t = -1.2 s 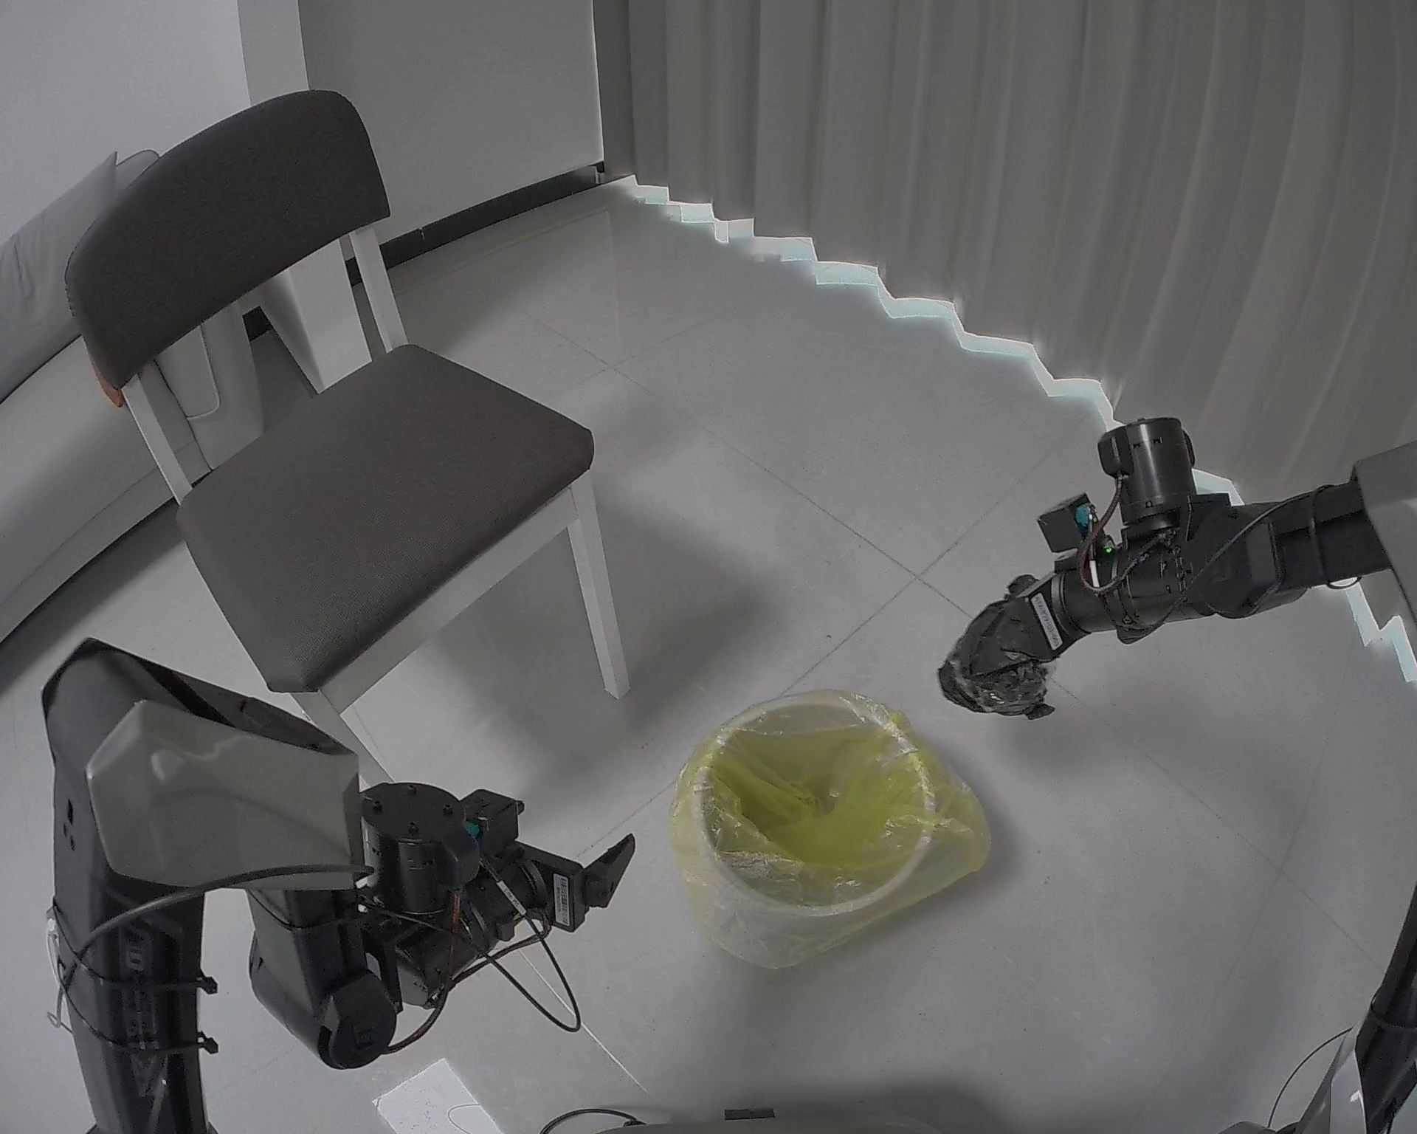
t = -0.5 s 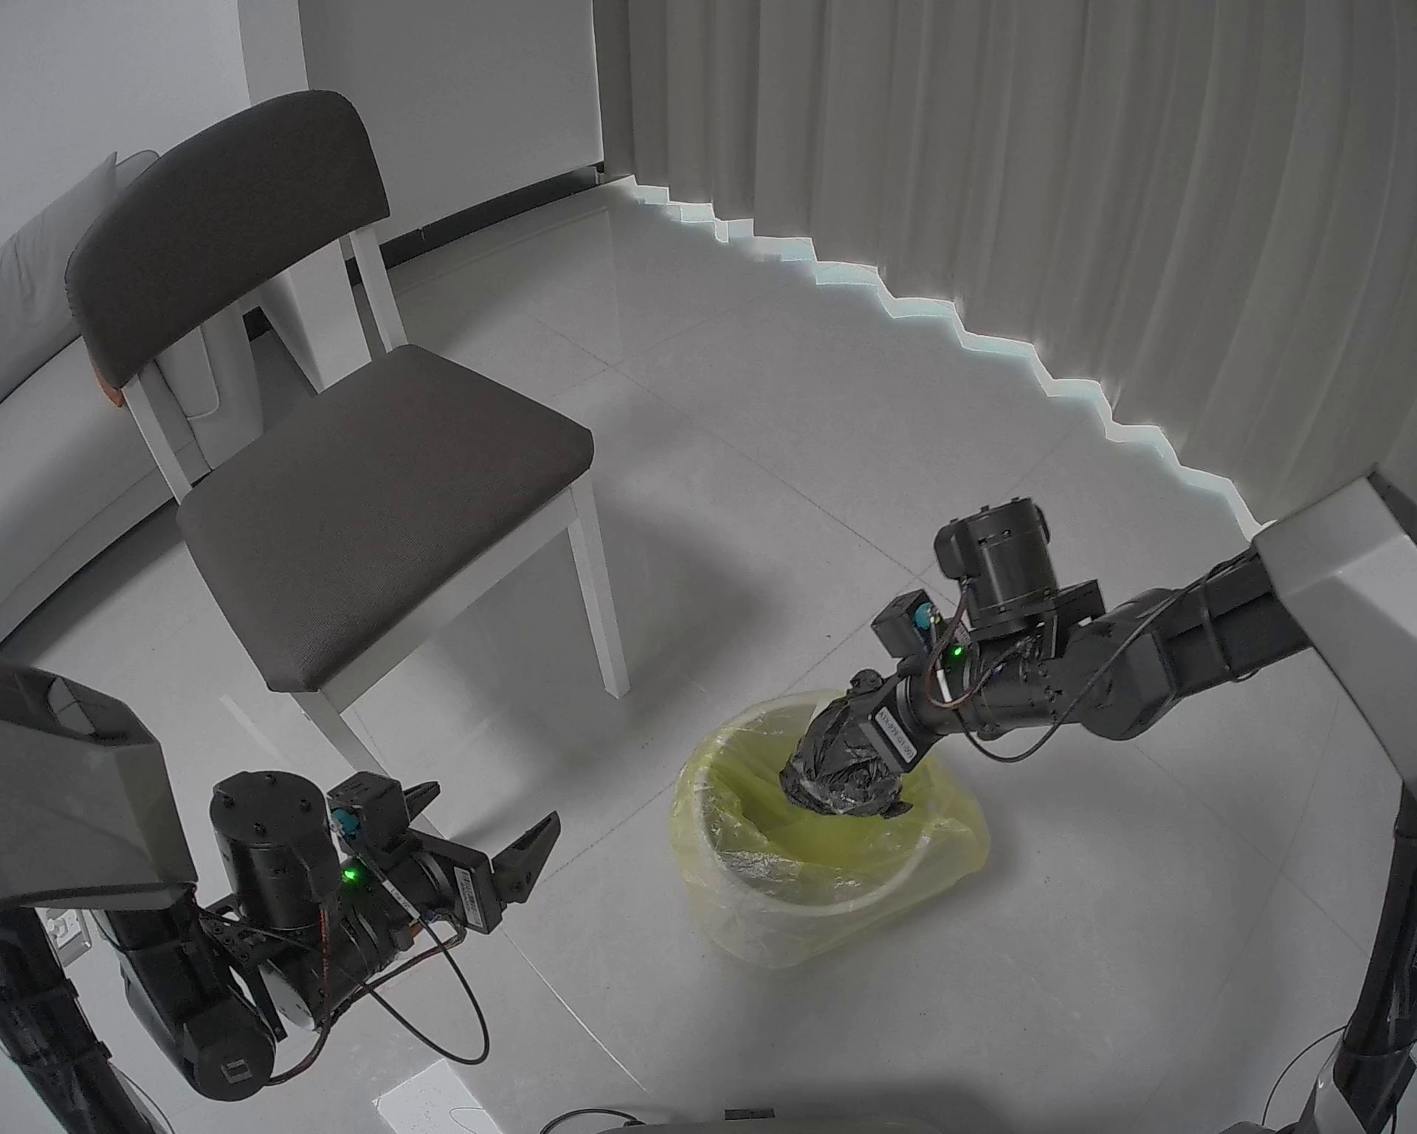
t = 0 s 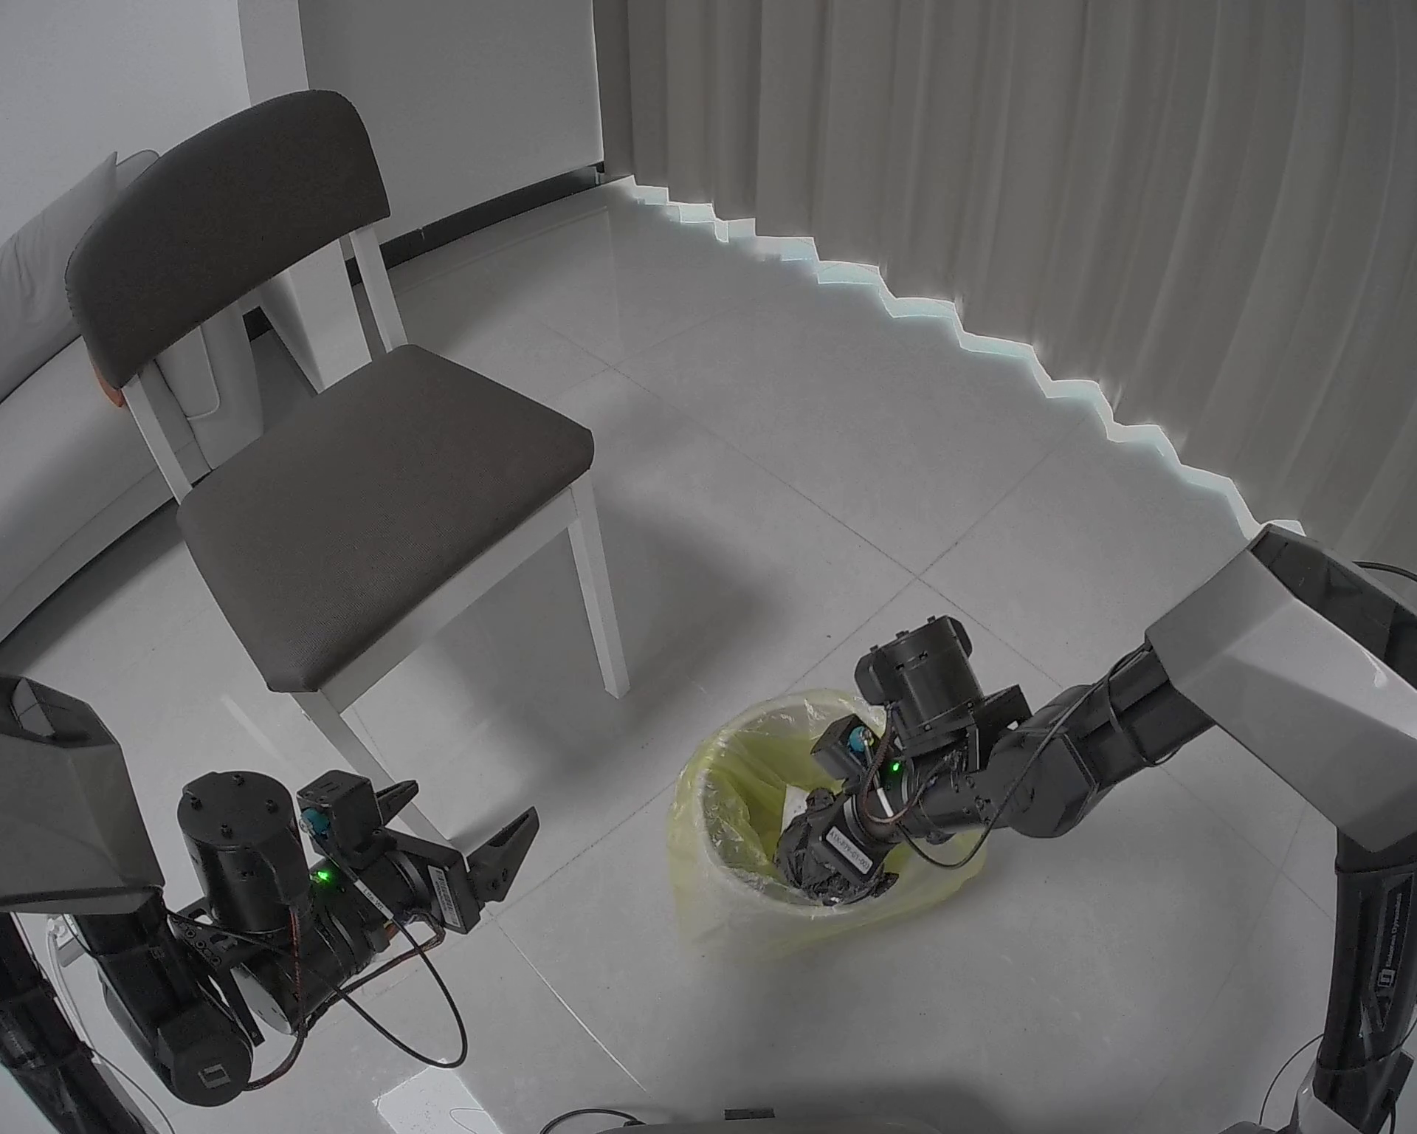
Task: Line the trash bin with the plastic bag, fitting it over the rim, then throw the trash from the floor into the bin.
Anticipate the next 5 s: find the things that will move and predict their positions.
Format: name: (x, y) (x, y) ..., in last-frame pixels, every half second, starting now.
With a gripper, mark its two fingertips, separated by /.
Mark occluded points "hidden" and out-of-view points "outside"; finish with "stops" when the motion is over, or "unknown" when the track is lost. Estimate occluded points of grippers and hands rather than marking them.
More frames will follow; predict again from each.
crumpled black plastic trash: (832, 857) (837, 806) (830, 819) (802, 825) (790, 824) stops
robot's left gripper: (419, 794)/(534, 826) (427, 798)/(541, 829) (449, 804)/(562, 833) (455, 819)/(566, 848) (479, 840)/(590, 869) (487, 851)/(598, 880) (494, 846)/(604, 872) (505, 837)/(612, 860) (523, 821)/(629, 842) (559, 810)/(661, 831) (597, 783)/(692, 802)
robot's right gripper: (818, 819)/(822, 814) (836, 765)/(840, 761) (823, 784)/(827, 780) (782, 817)/(846, 750) (880, 805)/(945, 744) (963, 813)/(1022, 753) (950, 809)/(1006, 750) (927, 782)/(980, 729) (942, 801)/(995, 751) (1018, 754)/(1074, 703) (1077, 720)/(1139, 662)

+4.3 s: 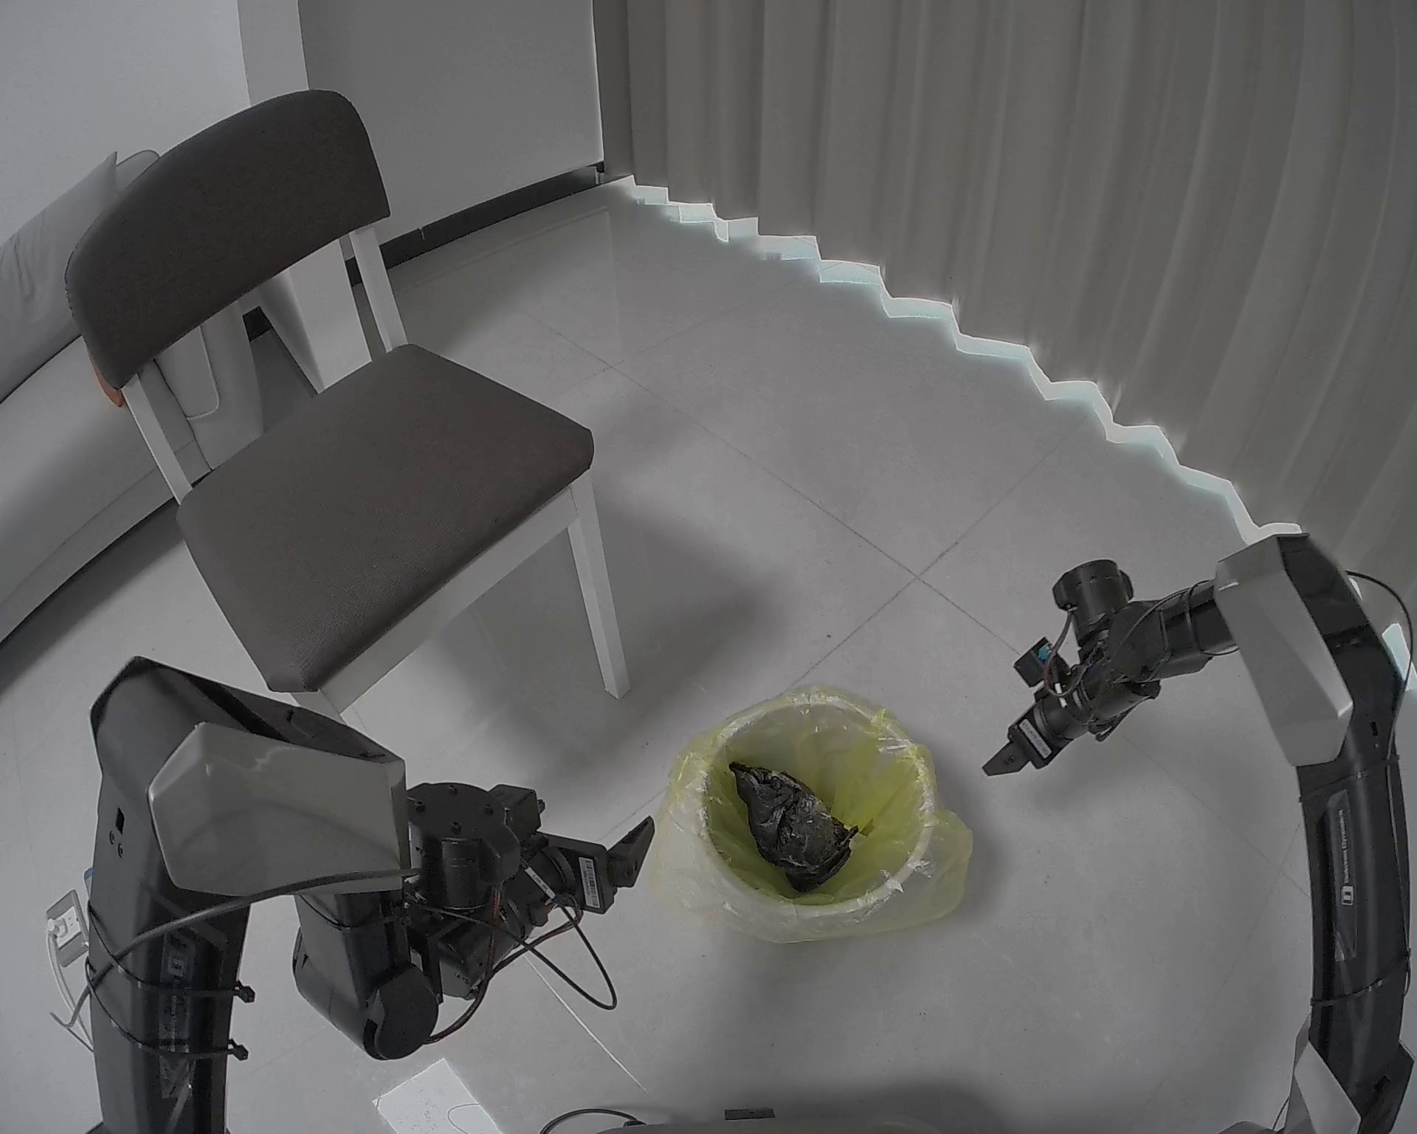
robot's left gripper: (545, 811)/(649, 832) (585, 795)/(684, 815) (594, 771)/(687, 788) (589, 766)/(678, 786) (563, 740)/(654, 759) (495, 692)/(603, 715) (303, 582)/(429, 599) (67, 687)/(158, 718) outside outside/(0, 905) (3, 921)/(84, 952)
robot's right gripper: (989, 768)/(1043, 718) (1056, 734)/(1116, 680) (1103, 714)/(1166, 651) (1110, 704)/(1172, 640) (1121, 708)/(1182, 646) (1164, 656)/(1236, 615) (1256, 622)/(1330, 600) (1343, 804)/(1403, 752) (1298, 1008)/(1363, 926) (1338, 954)/(1411, 885) (1347, 942)/outside

